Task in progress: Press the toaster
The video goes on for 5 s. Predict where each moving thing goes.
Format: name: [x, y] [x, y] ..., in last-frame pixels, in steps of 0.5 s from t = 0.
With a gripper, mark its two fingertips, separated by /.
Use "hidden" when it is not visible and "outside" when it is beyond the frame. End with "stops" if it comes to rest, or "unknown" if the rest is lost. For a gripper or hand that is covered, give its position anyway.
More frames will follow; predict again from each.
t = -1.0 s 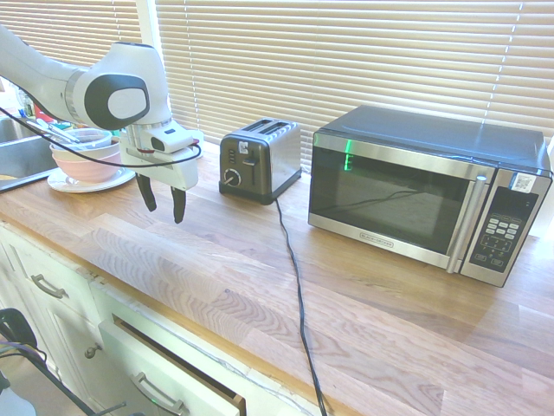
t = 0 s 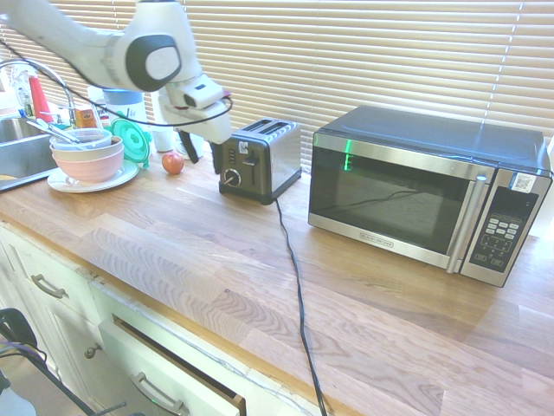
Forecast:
black toaster lever: [250, 162] [250, 162] [250, 162] [250, 162] [250, 162] [250, 162] [250, 164] [250, 170] [250, 174] stops
gripper: [220, 170]/[198, 159] [250, 157]/[228, 147] [262, 157]/[239, 147] [264, 157]/[241, 148] [260, 154]/[244, 147] [255, 151]/[247, 149] [251, 156]/[251, 156] [252, 163]/[252, 163] [249, 166]/[249, 166] [252, 170]/[252, 170] [254, 171]/[254, 171]

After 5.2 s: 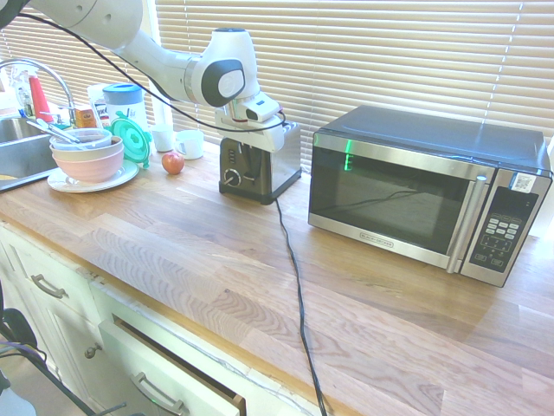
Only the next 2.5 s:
gripper: [254, 171]/[254, 171] [252, 176]/[252, 176] [252, 176]/[252, 176] [252, 176]/[252, 176] [256, 162]/[256, 162] [227, 161]/[227, 161]

